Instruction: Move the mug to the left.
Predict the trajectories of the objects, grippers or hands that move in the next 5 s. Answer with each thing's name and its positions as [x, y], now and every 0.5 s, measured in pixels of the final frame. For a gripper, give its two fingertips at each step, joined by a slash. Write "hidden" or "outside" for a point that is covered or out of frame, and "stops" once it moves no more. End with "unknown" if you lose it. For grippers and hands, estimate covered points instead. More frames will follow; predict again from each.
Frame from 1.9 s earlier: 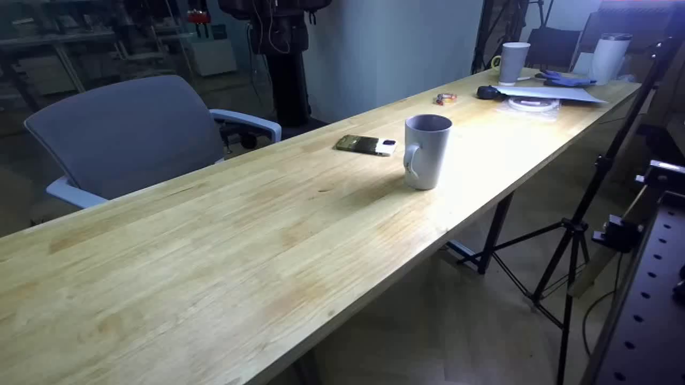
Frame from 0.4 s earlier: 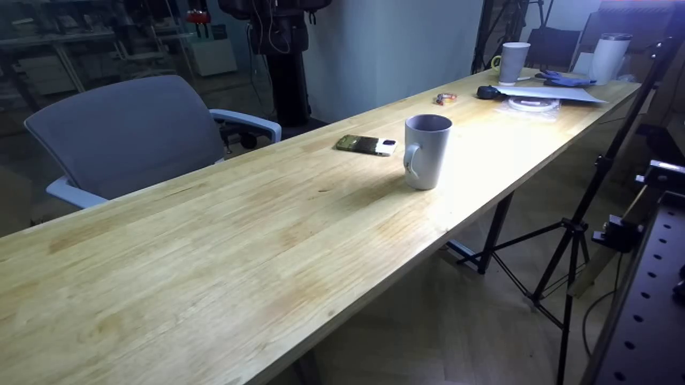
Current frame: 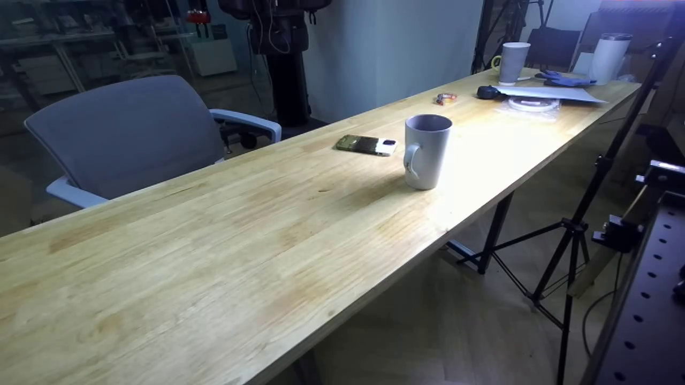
gripper: outside outside outside outside outside outside outside/[406, 2] [446, 14]/[393, 22] [432, 31]/[382, 38] [430, 46]/[381, 53] [433, 64]/[385, 69]

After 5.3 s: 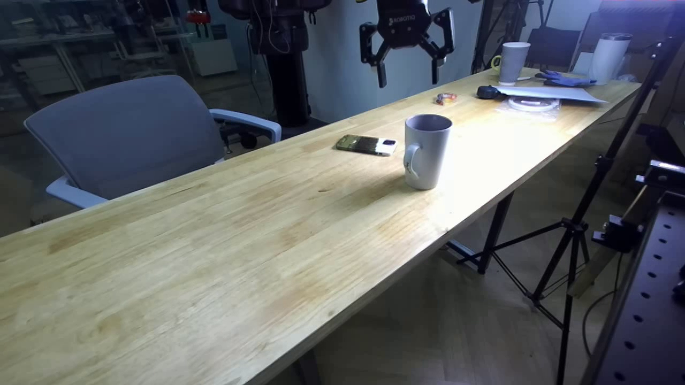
light grey mug with handle: [427, 152] [427, 152] [427, 152] [427, 152] [427, 152] [427, 152] [427, 152] [427, 152] [428, 151] [429, 146] [417, 133]
gripper: [434, 82]/[386, 86] [434, 91]/[386, 95] [435, 93]/[387, 97] [438, 106]/[391, 111] [436, 117]/[391, 121] [433, 122]/[389, 125] [432, 128]/[389, 130] [429, 141]/[393, 142] [421, 149]/[407, 150] [416, 148]/[412, 148] [404, 133]/[400, 132]

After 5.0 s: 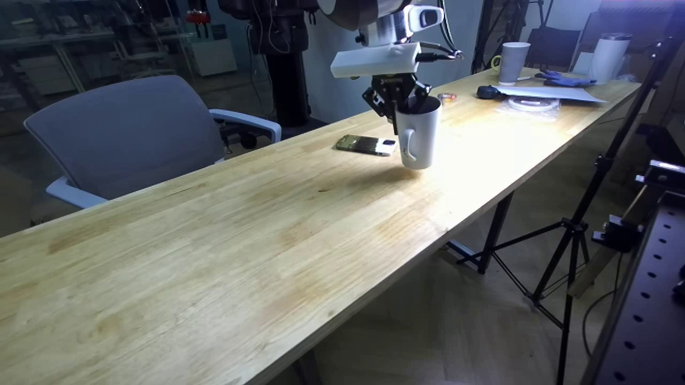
light grey mug with handle: [417, 133] [394, 133] [371, 134] [344, 142] [319, 153] [305, 161] [318, 162] [319, 165] [317, 164] [323, 170] [325, 171]
gripper: [404, 133]/[400, 132] [382, 131]/[378, 131] [358, 132]/[353, 132] [332, 139]/[328, 139] [299, 160]/[294, 160] [288, 164]/[283, 164] [304, 169]/[300, 171] [302, 169]/[298, 171] [300, 170]/[296, 172] [307, 177]/[303, 179] [317, 174]/[304, 180]

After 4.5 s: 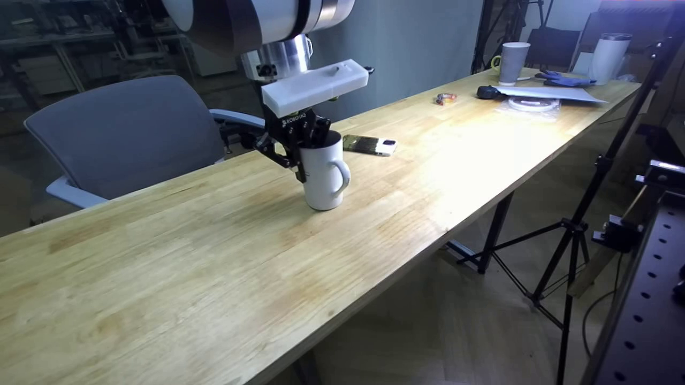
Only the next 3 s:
gripper: [307, 177]/[303, 179] [319, 173]/[304, 180] [333, 151]/[296, 167] [335, 141]/[290, 160] [338, 129]/[293, 147] [338, 110]/[292, 126] [344, 91]/[297, 106]

